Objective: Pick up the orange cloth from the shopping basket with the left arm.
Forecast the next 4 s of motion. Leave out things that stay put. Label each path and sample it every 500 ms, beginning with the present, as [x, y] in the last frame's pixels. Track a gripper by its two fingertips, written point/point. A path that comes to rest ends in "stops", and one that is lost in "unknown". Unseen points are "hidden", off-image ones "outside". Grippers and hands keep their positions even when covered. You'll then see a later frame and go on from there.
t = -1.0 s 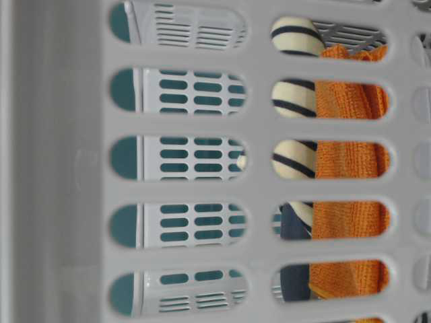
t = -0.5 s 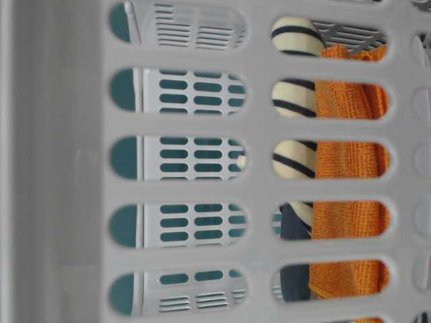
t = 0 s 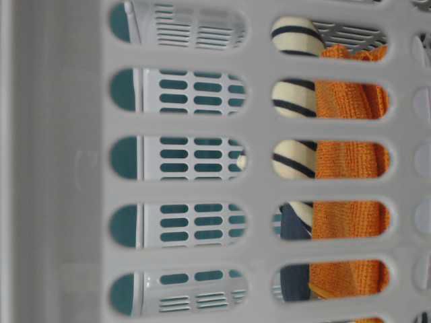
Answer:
orange cloth: [353, 183] [353, 183] [353, 183] [358, 184] [218, 180] hidden hidden hidden hidden
robot gripper: outside [195, 180]/[193, 192] [319, 175]/[316, 189] [388, 174]/[390, 199] [239, 170]/[238, 183] outside outside outside outside

